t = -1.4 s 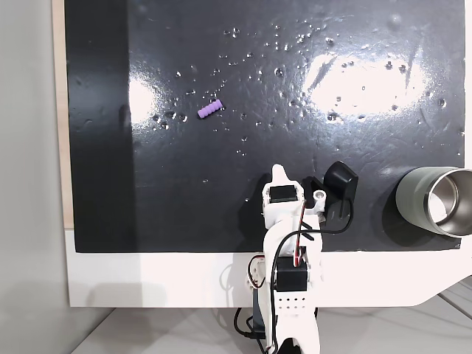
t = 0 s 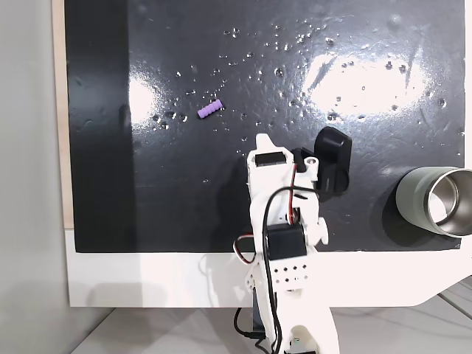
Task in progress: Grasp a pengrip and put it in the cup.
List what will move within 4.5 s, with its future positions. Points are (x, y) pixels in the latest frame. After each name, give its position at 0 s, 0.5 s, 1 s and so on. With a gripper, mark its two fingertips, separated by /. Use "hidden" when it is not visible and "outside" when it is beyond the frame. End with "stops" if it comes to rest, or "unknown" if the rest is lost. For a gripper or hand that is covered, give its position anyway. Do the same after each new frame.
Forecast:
gripper: (264, 146)/(264, 137) (228, 134)/(225, 115) (216, 124)/(214, 106) (213, 119)/(211, 102) (212, 117)/(212, 115) (214, 122)/(214, 121) (273, 144)/(273, 143) (395, 202)/(395, 201) outside outside

